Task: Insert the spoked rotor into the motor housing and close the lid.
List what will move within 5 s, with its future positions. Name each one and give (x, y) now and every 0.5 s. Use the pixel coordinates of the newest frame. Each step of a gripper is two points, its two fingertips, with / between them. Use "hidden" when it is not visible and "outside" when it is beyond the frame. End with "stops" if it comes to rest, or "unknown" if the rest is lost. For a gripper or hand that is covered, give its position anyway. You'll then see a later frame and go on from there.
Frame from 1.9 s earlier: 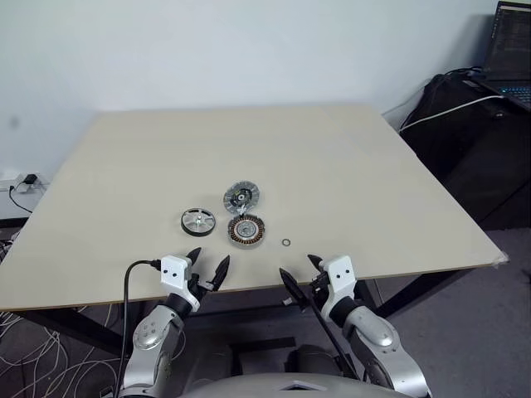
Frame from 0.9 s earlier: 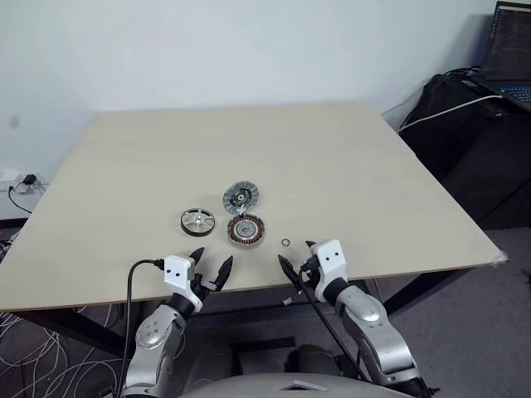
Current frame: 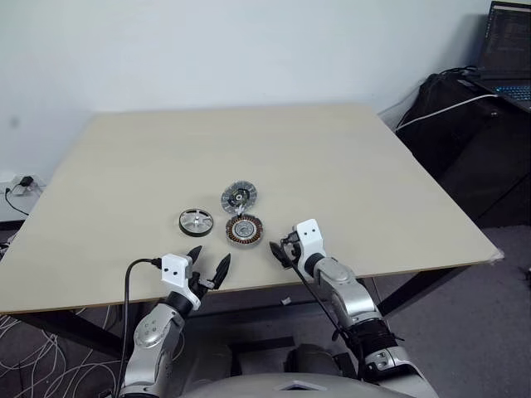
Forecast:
small metal washer: (284, 242) (283, 242) hidden hidden hidden (242, 229) stops
left gripper: (202, 245)/(230, 253) (202, 245)/(230, 253) (202, 245)/(230, 253) (202, 245)/(230, 253) (202, 243)/(230, 251) (200, 242)/(229, 249) (193, 242)/(222, 248) (178, 242)/(207, 245) (152, 245)/(178, 240) (168, 236)/(186, 229) (184, 227)/(193, 219)
right gripper: (270, 242)/(293, 232) (280, 243)/(285, 240) (260, 234)/(264, 231) (240, 229)/(244, 226) (240, 231)/(244, 228) (238, 231)/(244, 227) (240, 233)/(247, 228) (247, 237)/(254, 233) (256, 242)/(262, 238) (261, 243)/(266, 240) (265, 245)/(270, 243)

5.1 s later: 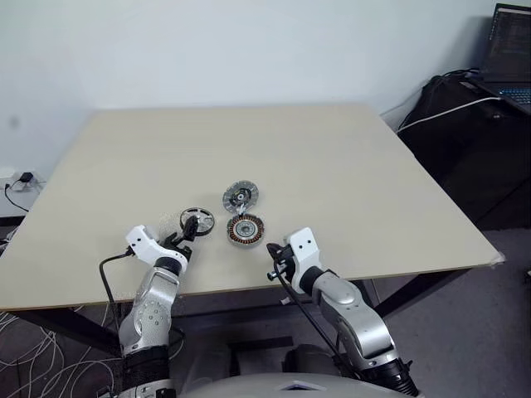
spoked rotor: (197, 221) (193, 223) (188, 226) (196, 232) (226, 246) (226, 246) (226, 246) (226, 246) (225, 246) (222, 246) (220, 245)
left gripper: (187, 226)/(195, 216) (190, 225)/(195, 218) (188, 228)/(192, 224) (194, 232)/(198, 227) (215, 238)/(218, 232) (214, 237)/(217, 231) (210, 242)/(212, 237) (211, 245)/(213, 241) stops

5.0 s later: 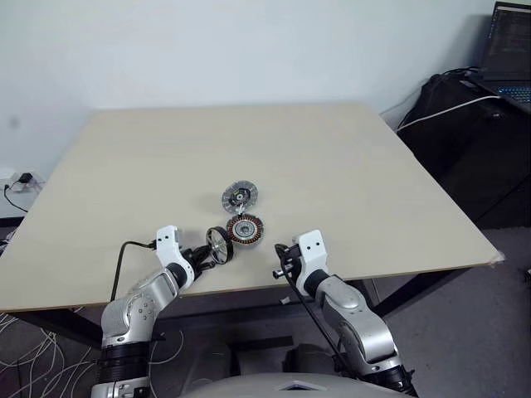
spoked rotor: (220, 245) (232, 226) (245, 221) (242, 227) (242, 224) (246, 224) (246, 228) stops
left gripper: (210, 248)/(212, 245) (221, 230)/(223, 226) (234, 224)/(236, 221) (232, 231)/(234, 226) (232, 228)/(234, 224) (235, 225)/(237, 220) (214, 218)/(239, 215) (195, 210)/(218, 211) (217, 231)/(220, 232) (226, 235)/(228, 236) (227, 234)/(229, 235)
right gripper: (275, 246)/(279, 244) (275, 245)/(280, 243) (275, 245)/(279, 243) (275, 245)/(279, 242) (275, 245)/(279, 242) (275, 245)/(280, 242) (276, 245)/(280, 242) (268, 238)/(272, 235) (248, 221)/(252, 217) (235, 226)/(239, 223) (246, 227)/(250, 224)

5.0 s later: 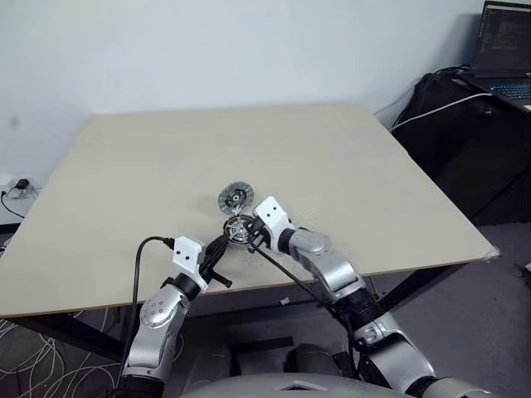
spoked rotor: (241, 229) (241, 229) (241, 229) (242, 229) (245, 228) (248, 227) (252, 226) (268, 242) (273, 245) (267, 238) (261, 232)
motor housing with copper coils: (241, 231) (241, 231) (241, 231) (242, 231) (245, 230) (248, 230) (252, 229) (265, 245) (270, 249) (265, 242) (261, 235)
round grey motor lid: (236, 197) (236, 197) (236, 197) (238, 198) (248, 200) (256, 200) (263, 201) (288, 221) (297, 229) (290, 221) (283, 214)
left gripper: (227, 234)/(229, 235) (230, 237)/(232, 239) (227, 246)/(230, 248) (222, 250)/(225, 252) (222, 253)/(225, 254) (223, 255)/(227, 256) (223, 255)/(227, 256) (227, 257)/(231, 259) (227, 260)/(231, 262) (229, 257)/(232, 259) (231, 253)/(234, 255)
right gripper: (246, 227)/(250, 224) (247, 232)/(250, 227) (249, 233)/(249, 225) (249, 236)/(248, 223) (253, 241)/(251, 218) (256, 245)/(252, 215) (257, 244)/(256, 213) (261, 259)/(266, 228) (265, 262)/(269, 231) (255, 252)/(263, 223) (245, 242)/(256, 214)

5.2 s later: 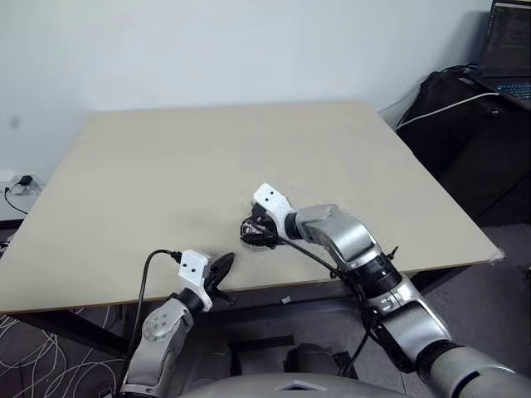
spoked rotor: (259, 230) (258, 230) (258, 230) (260, 229) (268, 235) (270, 243) (261, 244) stops
motor housing with copper coils: (259, 232) (258, 232) (258, 232) (260, 232) (268, 238) (269, 246) (261, 247) stops
round grey motor lid: (280, 211) (278, 209) (278, 209) (282, 213) (297, 225) (303, 235) (293, 237) (290, 238) stops
left gripper: (231, 252)/(235, 254) (232, 255)/(235, 257) (233, 256)/(236, 258) (235, 257)/(238, 259) (233, 260)/(236, 261) (232, 261)/(235, 263) (234, 259)/(237, 261) (237, 257)/(240, 258) (239, 255)/(242, 257) (240, 255)/(242, 257) (230, 265)/(233, 266)
right gripper: (241, 238)/(254, 211) (252, 244)/(254, 217) (263, 246)/(259, 220) (266, 247)/(262, 218) (270, 253)/(269, 223) (267, 261)/(270, 230) (251, 257)/(256, 228) (219, 239)/(224, 218) (228, 220)/(233, 204) (300, 201)/(303, 186) (306, 241)/(309, 228)

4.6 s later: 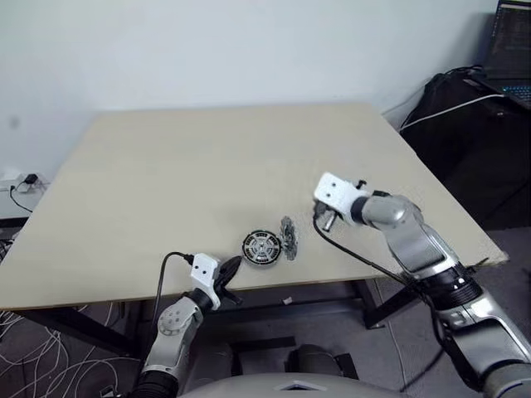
round grey motor lid: (289, 238) (288, 238) (274, 240) (263, 244) (259, 249) stops
left gripper: (239, 255)/(241, 257) (228, 267)/(231, 269) (230, 264)/(232, 266) (232, 260)/(234, 261) (235, 254)/(237, 256) (238, 253)/(240, 255) (242, 252)/(245, 254) (238, 253)/(241, 255) (231, 254)/(235, 256) (231, 251)/(235, 252) (233, 249)/(237, 251)
right gripper: (314, 215)/(318, 201) (304, 248)/(307, 235) (275, 242)/(279, 231) (257, 238)/(263, 227) (257, 236)/(266, 225) (256, 227)/(269, 216) (246, 237)/(264, 220) (246, 253)/(262, 231) (251, 257)/(266, 234) stops

